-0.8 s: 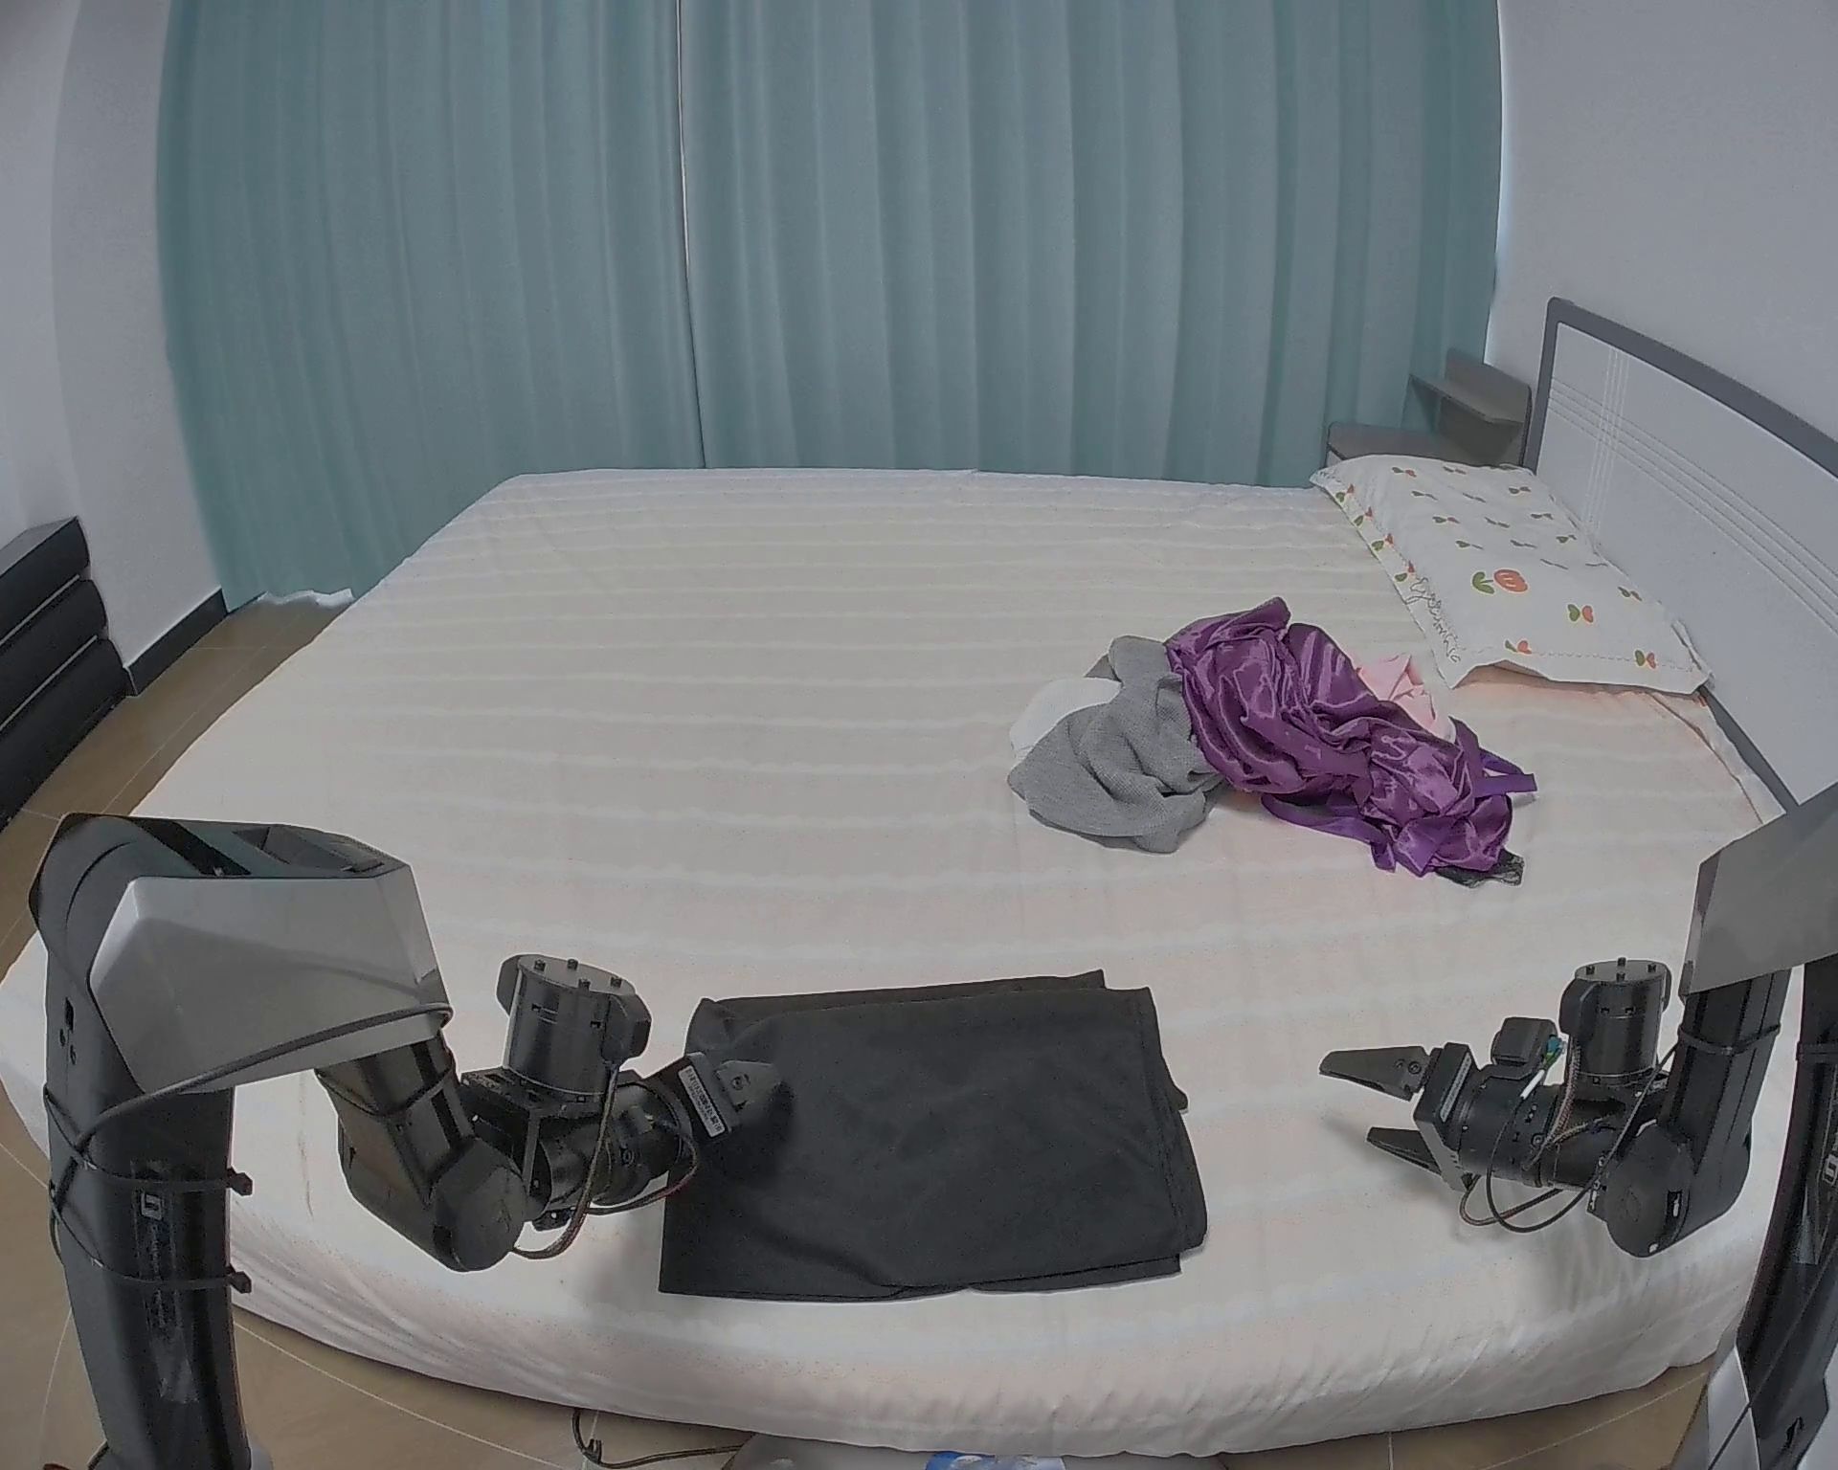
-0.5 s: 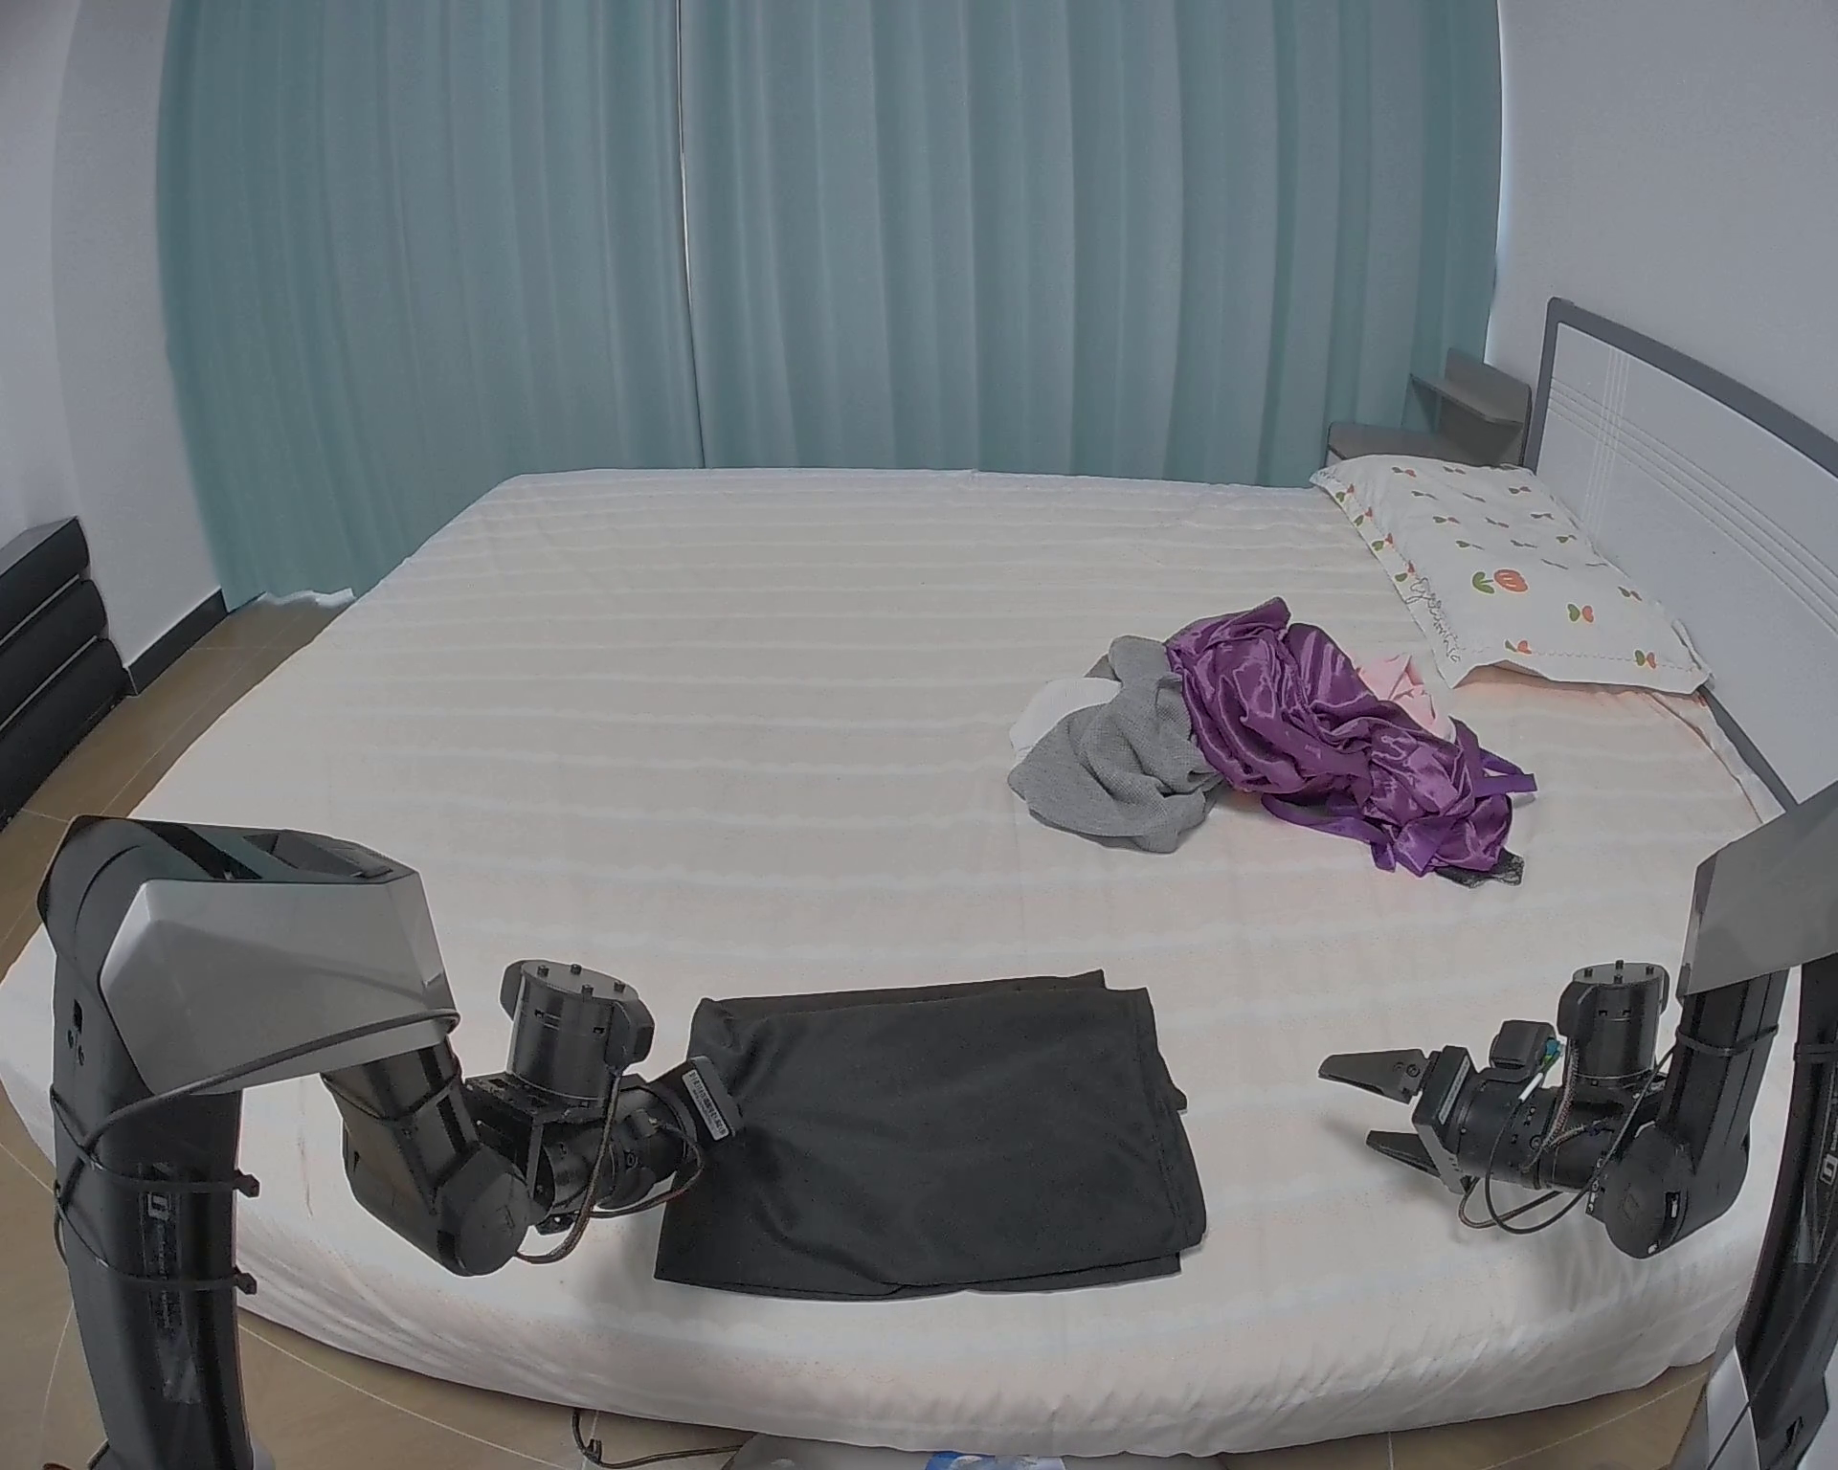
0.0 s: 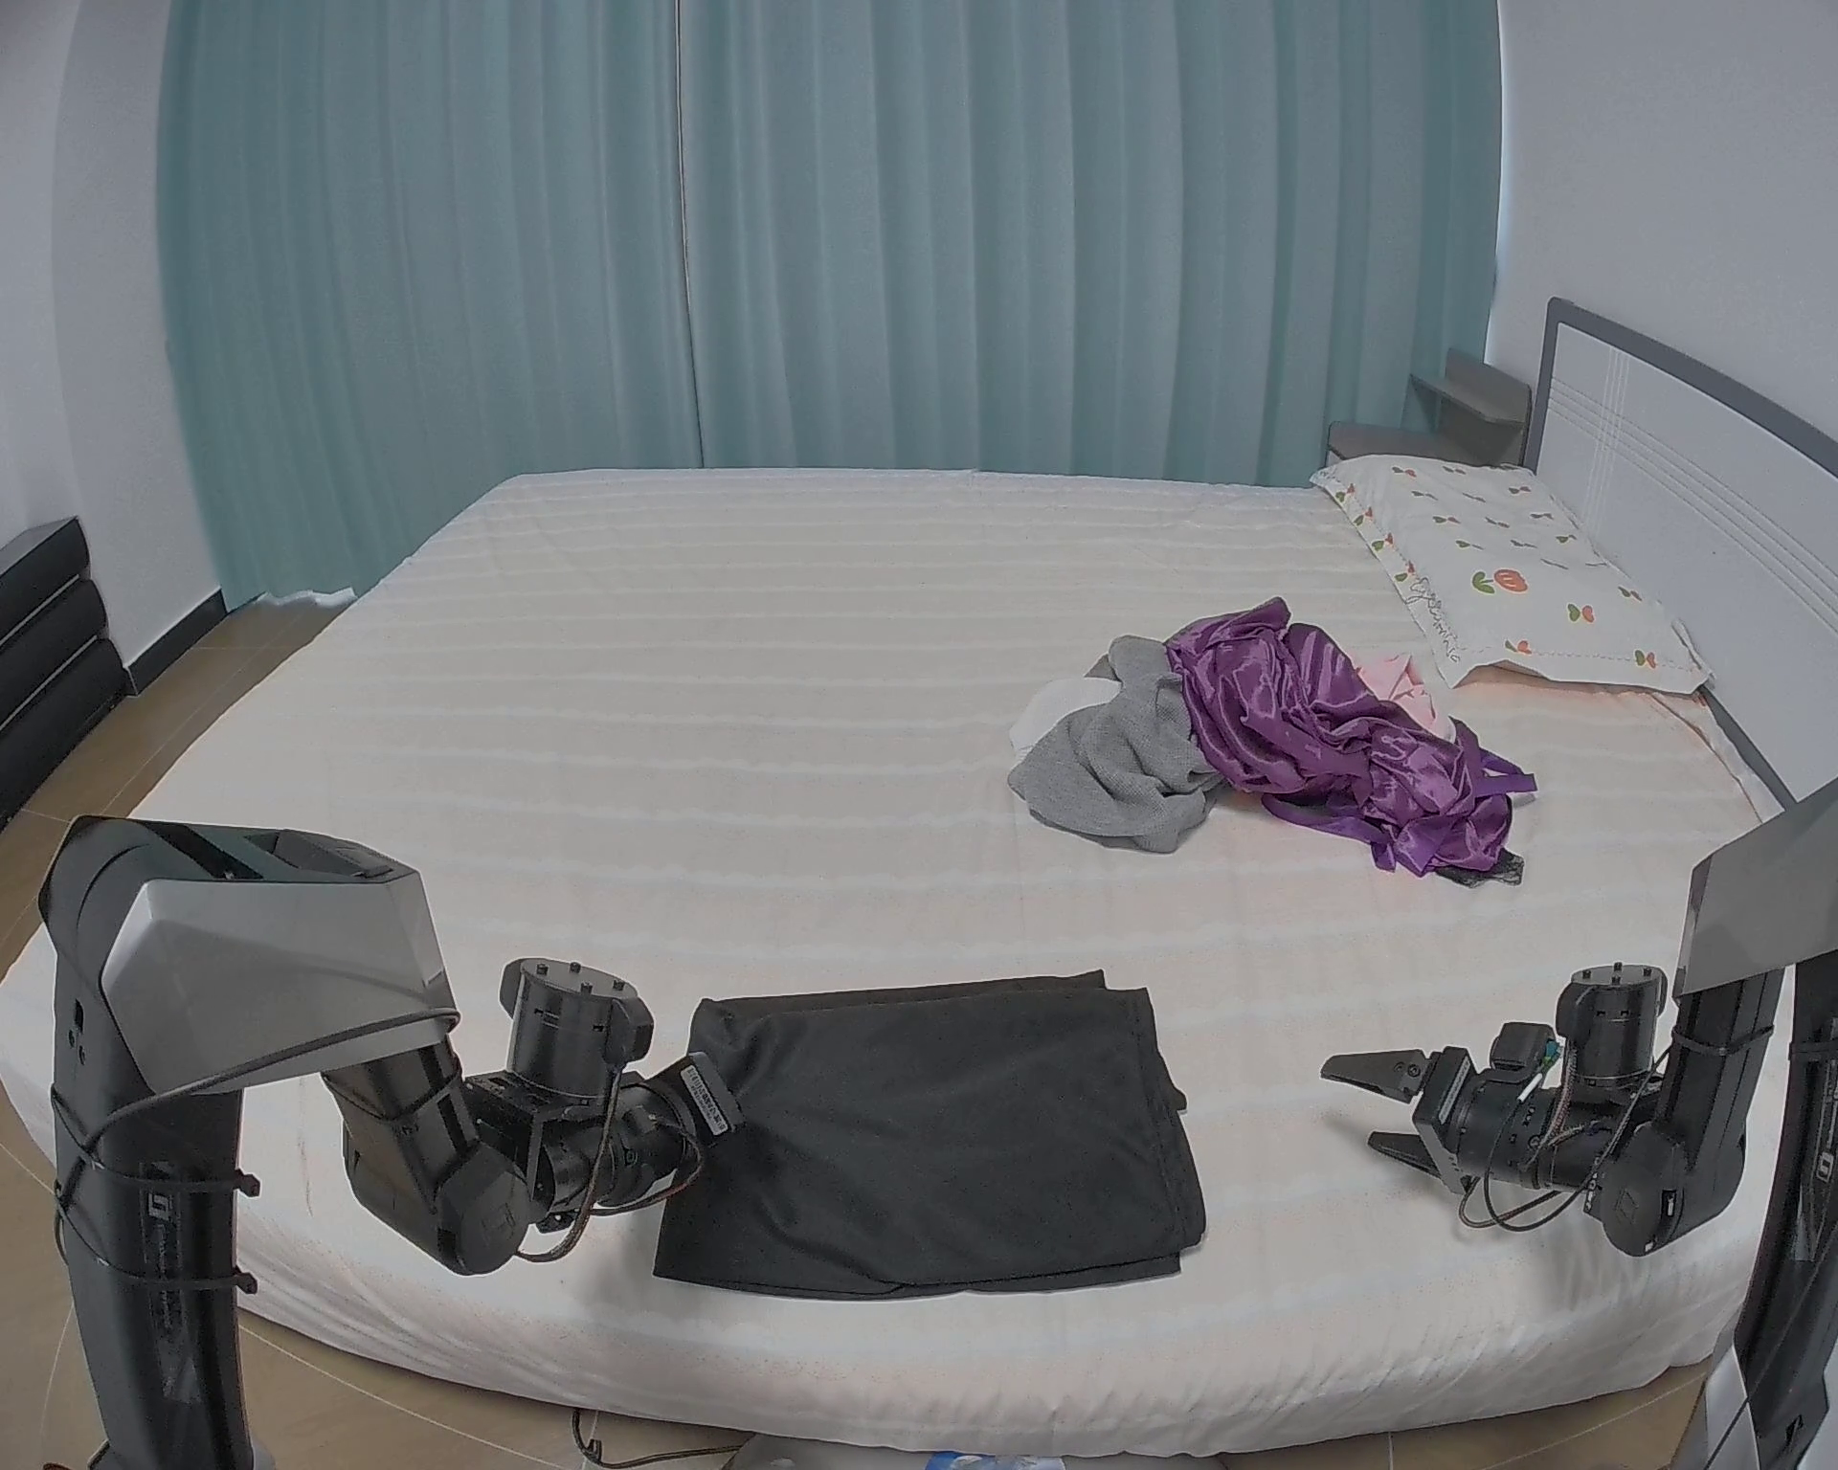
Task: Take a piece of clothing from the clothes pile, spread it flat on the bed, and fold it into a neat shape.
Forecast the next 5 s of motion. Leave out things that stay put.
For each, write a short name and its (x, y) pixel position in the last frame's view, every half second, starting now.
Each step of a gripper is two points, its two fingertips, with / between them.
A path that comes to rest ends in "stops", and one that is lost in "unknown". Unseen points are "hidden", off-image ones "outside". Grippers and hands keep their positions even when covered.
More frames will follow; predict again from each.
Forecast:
black folded garment: (930, 1137) (928, 1134) (913, 1132) (896, 1131) (882, 1125) stops
robot's left gripper: (718, 1102)/(726, 1098) (714, 1090)/(722, 1085) (689, 1072)/(697, 1066) (670, 1060)/(677, 1055) (657, 1048)/(664, 1043) (653, 1042)/(659, 1036) (640, 1061)/(674, 1032) (588, 1078)/(662, 989) (461, 941)/(509, 821) (259, 820)/(299, 692) (78, 912)/(127, 869)
robot's right gripper: (1328, 1069)/(1374, 1138) (1327, 1069)/(1373, 1138) (1327, 1070)/(1373, 1139) (1324, 1070)/(1371, 1139) (1312, 1071)/(1359, 1139) (1296, 1074)/(1345, 1141) (1288, 1073)/(1336, 1143) (1305, 1046)/(1350, 1118) (1417, 883)/(1456, 962) (1610, 810)/(1655, 838) (1682, 1071)/(1752, 1016)

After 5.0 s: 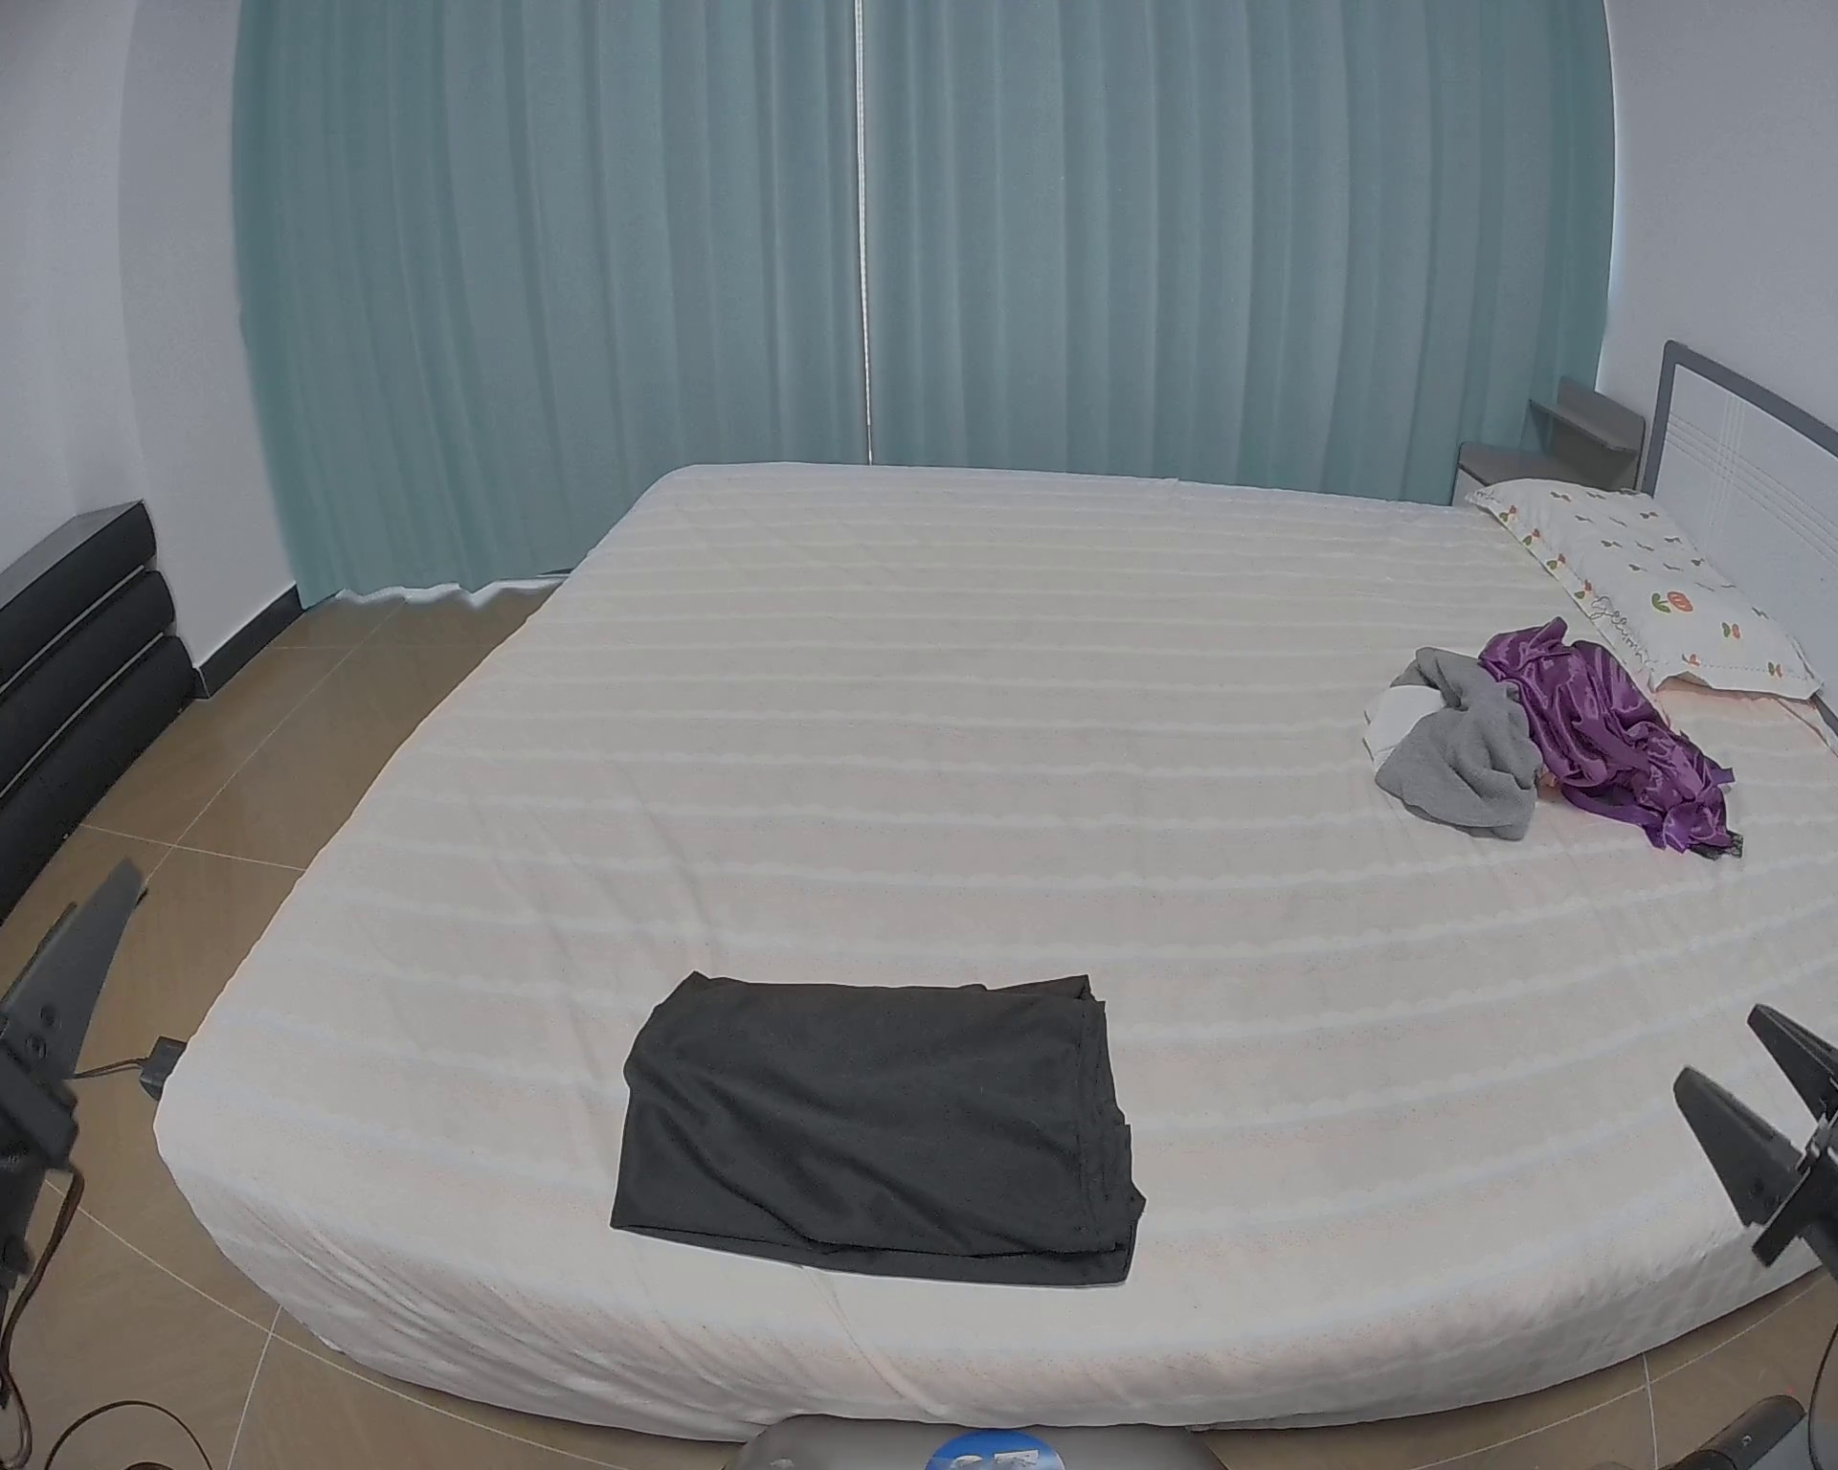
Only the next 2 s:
robot's left gripper: (78, 912)/(127, 869) outside/(28, 1150) outside/(78, 1183) (49, 1194)/(174, 1257) (66, 1207)/(177, 1259)
robot's right gripper: (1682, 1071)/(1752, 1016) (1767, 1224)/outside (1824, 1156)/outside (1710, 1253)/(1811, 1187) (1725, 1236)/(1823, 1172)

